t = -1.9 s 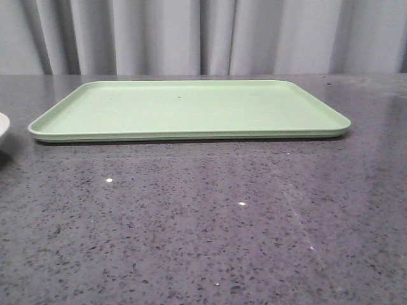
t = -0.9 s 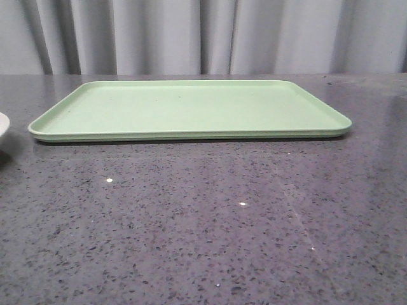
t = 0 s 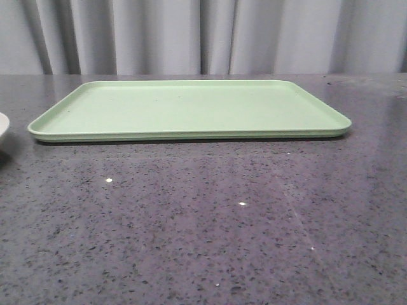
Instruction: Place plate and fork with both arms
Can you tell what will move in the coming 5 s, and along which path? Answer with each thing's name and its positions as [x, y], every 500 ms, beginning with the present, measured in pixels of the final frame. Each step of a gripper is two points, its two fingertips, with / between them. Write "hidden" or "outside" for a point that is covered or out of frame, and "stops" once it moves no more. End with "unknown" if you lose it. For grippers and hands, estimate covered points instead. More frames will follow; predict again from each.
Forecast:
pale pink plate: [3, 126] [3, 126] [3, 126] [3, 126] [3, 126] [3, 126] [3, 127] [2, 127] [1, 128] [11, 67] [58, 32]

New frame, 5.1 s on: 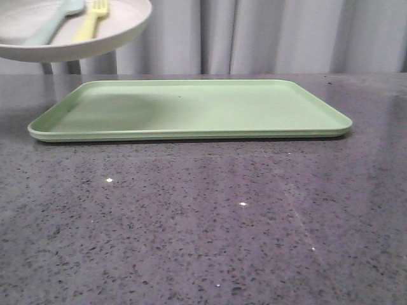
pale pink plate: [69, 28] [176, 67] [182, 90] [183, 96] [183, 99] stops
yellow fork: [91, 22] [198, 65] [202, 88] [203, 94] [203, 98] [203, 98] [203, 98] [203, 98] [203, 98] [203, 98] [205, 92]
light blue spoon: [56, 21] [167, 66] [174, 89] [175, 94] stops
robot's left gripper: outside [110, 73]/[111, 71] [119, 94]/[121, 93] [114, 100]/[128, 90] [71, 37]/[87, 28] outside outside stops
robot's right gripper: outside outside outside outside outside outside outside outside [198, 46]/[231, 48] [192, 89]/[224, 90] [194, 103]/[220, 103]

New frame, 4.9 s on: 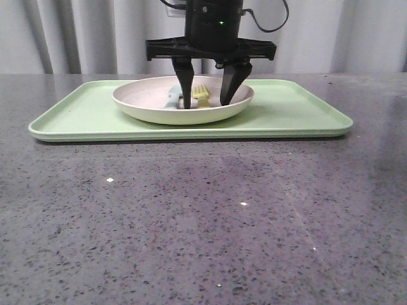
yellow fork: [203, 98] [215, 71] [227, 44] [269, 26] [289, 86] [298, 107] stops
robot's right gripper: [192, 103]/[222, 103] [200, 103]/[213, 103] [205, 58]/[218, 58] [263, 25]/[276, 25] [282, 83]/[295, 82] [280, 89]/[297, 88] [281, 75]/[299, 75] [317, 25]/[340, 26] outside outside outside

